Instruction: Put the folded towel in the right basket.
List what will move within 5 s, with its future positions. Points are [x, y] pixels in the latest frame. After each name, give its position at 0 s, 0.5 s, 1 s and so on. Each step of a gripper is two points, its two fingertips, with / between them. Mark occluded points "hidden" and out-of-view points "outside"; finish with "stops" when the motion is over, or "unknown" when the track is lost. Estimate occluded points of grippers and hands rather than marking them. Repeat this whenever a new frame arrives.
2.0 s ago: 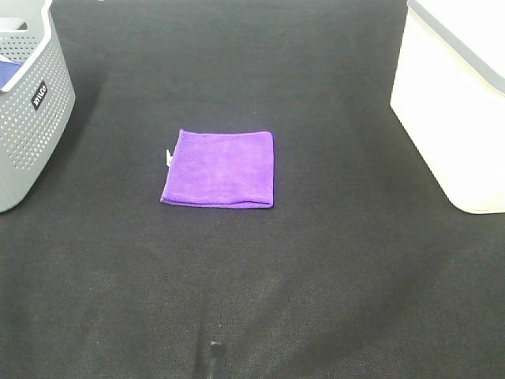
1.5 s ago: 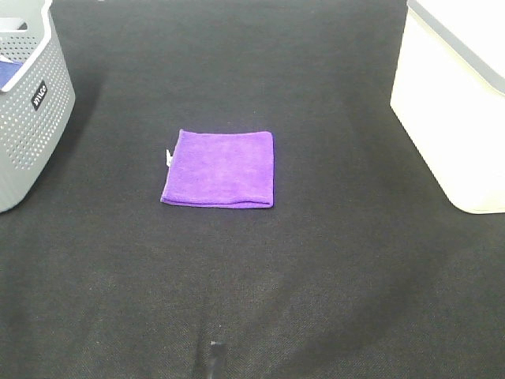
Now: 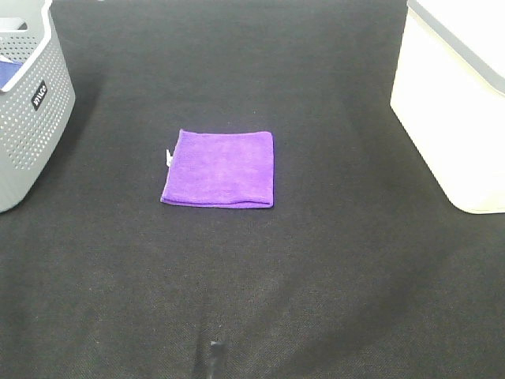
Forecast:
black robot gripper: outside outside outside outside outside [420, 130]/[498, 160] [363, 122]/[430, 152] [307, 114]/[363, 144] [258, 113]/[303, 143] [249, 148]/[289, 174] [221, 162]/[254, 178]

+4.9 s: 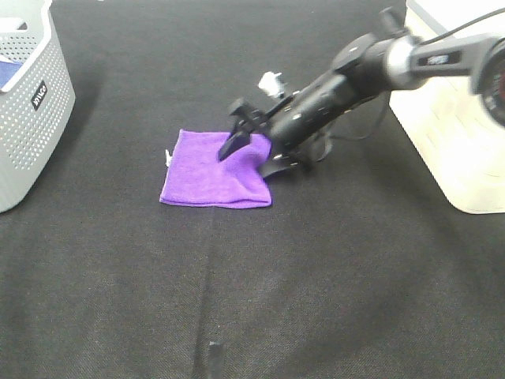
folded purple towel: [217, 170] [212, 162] [264, 49] [441, 4] [502, 13] hidden hidden hidden hidden hidden hidden
black robot gripper: [219, 159]/[257, 177] [230, 172]/[237, 172] [266, 28]/[273, 32] outside outside outside outside outside outside outside outside

